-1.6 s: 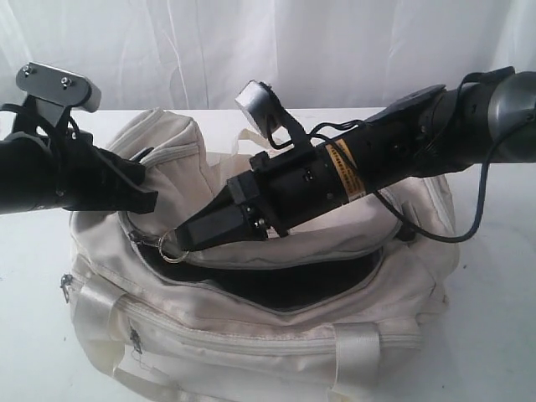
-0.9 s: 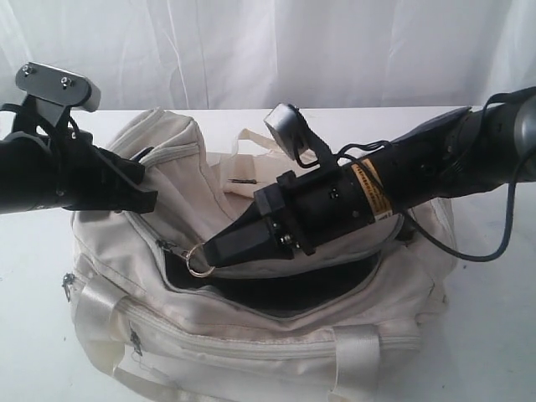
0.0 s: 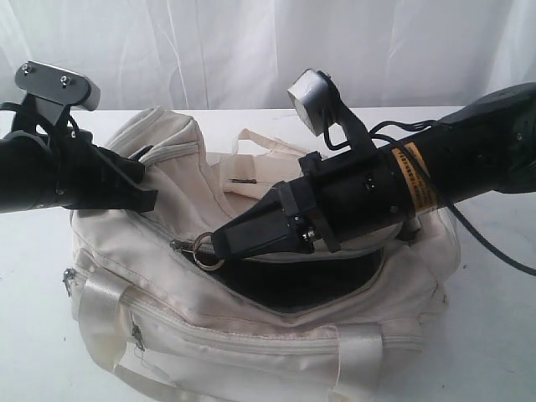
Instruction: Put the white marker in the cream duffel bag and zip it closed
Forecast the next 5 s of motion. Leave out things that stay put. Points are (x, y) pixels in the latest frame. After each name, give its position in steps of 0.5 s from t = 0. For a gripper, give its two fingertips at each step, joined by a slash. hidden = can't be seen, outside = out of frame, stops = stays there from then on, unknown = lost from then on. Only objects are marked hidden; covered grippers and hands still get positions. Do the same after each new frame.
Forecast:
robot's left gripper: (52, 127)/(60, 128) (53, 128)/(61, 128) (56, 130)/(98, 134) (78, 118)/(113, 149) (97, 166)/(113, 220) (100, 161)/(111, 217) (111, 176)/(120, 223) (114, 192)/(115, 199) stops
robot's right gripper: (214, 247)/(215, 247) (224, 280)/(225, 280) (224, 283)/(224, 283) (224, 283)/(224, 283) (224, 284)/(225, 284) (224, 284)/(225, 284) (224, 284)/(225, 284) (224, 284)/(225, 284) (227, 294)/(228, 294) (228, 293)/(229, 292) (232, 301)/(233, 301)

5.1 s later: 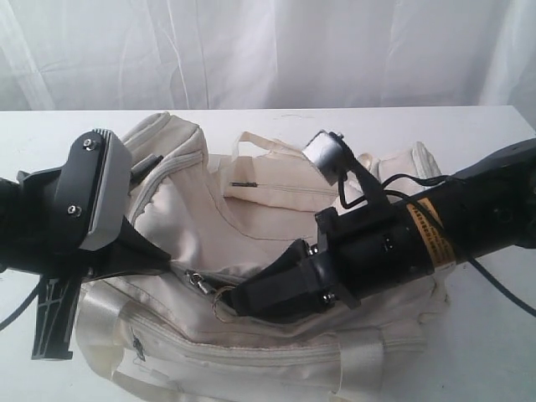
robot's left gripper: (113, 190)/(115, 196) (114, 191)/(116, 198) (114, 190)/(116, 197) (114, 190)/(116, 197) (114, 190)/(116, 197) (114, 189)/(116, 196) (115, 187)/(117, 195) (168, 170)/(184, 224) (177, 156)/(196, 210) (217, 162)/(235, 213) (223, 176)/(240, 225)
robot's right gripper: (234, 305)/(235, 305) (253, 302)/(254, 301) (276, 258)/(277, 258) (301, 267)/(302, 266) (327, 273)/(328, 273) (346, 250)/(347, 250) (349, 246)/(351, 246) (349, 246)/(351, 246) (345, 250)/(347, 250) (342, 254)/(343, 254) (340, 255)/(342, 255)

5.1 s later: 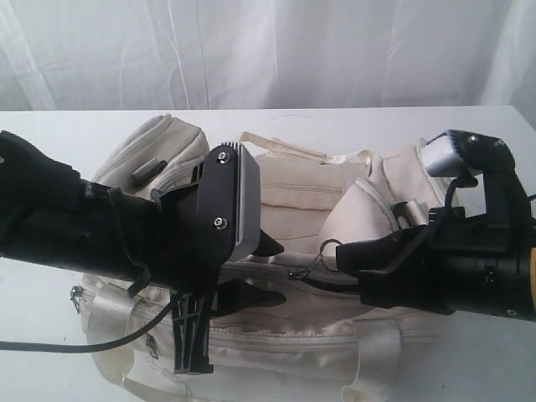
robot's left gripper: (221, 173)/(238, 222) (223, 186)/(239, 233) (225, 196)/(231, 212) (226, 198)/(230, 208) (226, 198)/(230, 209) (226, 197)/(230, 208) (237, 157)/(259, 209) (266, 168)/(284, 217) (270, 184)/(274, 194) (270, 182)/(274, 192) (274, 189)/(278, 199)
robot's right gripper: (338, 258)/(339, 258) (338, 251)/(339, 251) (340, 248)/(341, 248) (352, 254)/(353, 254) (373, 252)/(374, 252) (408, 248)/(409, 248) (405, 250)/(406, 250) (401, 253)/(402, 253) (404, 251)/(405, 250) (435, 225)/(437, 225) (456, 213)/(458, 213)

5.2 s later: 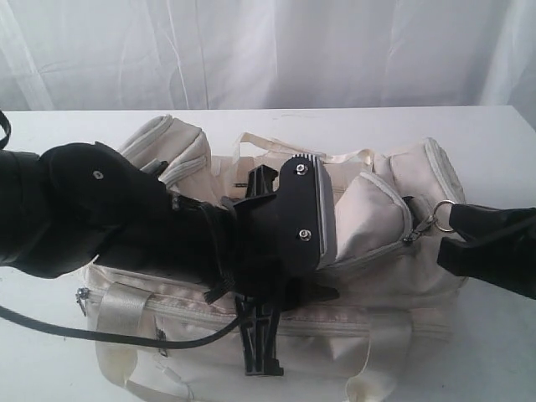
robot's left gripper: (278, 178)/(291, 210) (309, 131)/(335, 185) (309, 149)/(332, 199) (315, 171)/(321, 183) (308, 169)/(314, 180) (289, 184)/(295, 196) (293, 190)/(300, 202) (286, 181)/(310, 224) (295, 157)/(326, 206) (283, 144)/(318, 188) (305, 150)/(339, 191)
robot's right gripper: (456, 214)/(457, 214) (453, 215)/(454, 215) (451, 216)/(452, 216) (444, 220)/(445, 220) (482, 202)/(483, 202) (472, 193)/(474, 193) (453, 173)/(455, 173) (450, 175)/(451, 174) (446, 176)/(447, 176) (441, 178)/(442, 178) (440, 178)/(441, 178)

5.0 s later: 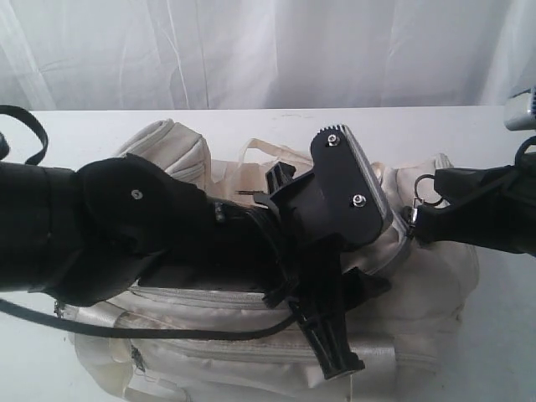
robot's left gripper: (305, 150)/(339, 191) (311, 172)/(334, 196) (320, 183)/(328, 191) (329, 196)/(338, 205) (329, 195)/(337, 204) (321, 169)/(330, 178) (322, 170)/(331, 179) (324, 172)/(333, 181) (327, 177)/(336, 187) stops
robot's right gripper: (440, 178)/(441, 178) (440, 179)/(441, 178) (440, 173)/(441, 173) (412, 149)/(412, 149) (398, 153)/(402, 152) (404, 196)/(421, 192) (424, 222)/(442, 218) (421, 235)/(438, 230) (427, 235)/(429, 235) (454, 194)/(455, 194) (437, 198)/(444, 196)

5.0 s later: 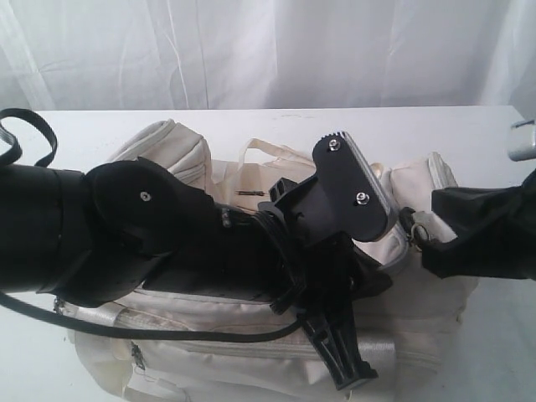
robot's left gripper: (327, 178)/(336, 187) (327, 178)/(336, 187) (326, 176)/(335, 185) (326, 176)/(335, 185) (326, 177)/(335, 186) (325, 176)/(334, 185) (323, 172)/(332, 181) (326, 176)/(335, 185) (327, 180)/(336, 188) (311, 178)/(346, 212) (310, 143)/(350, 176)
robot's right gripper: (437, 198)/(444, 196) (405, 241)/(433, 223) (422, 248)/(449, 228) (408, 266)/(430, 241) (419, 263)/(421, 261) (442, 232)/(444, 231) (433, 208)/(434, 207) (421, 182)/(422, 181) (418, 170)/(419, 169) stops

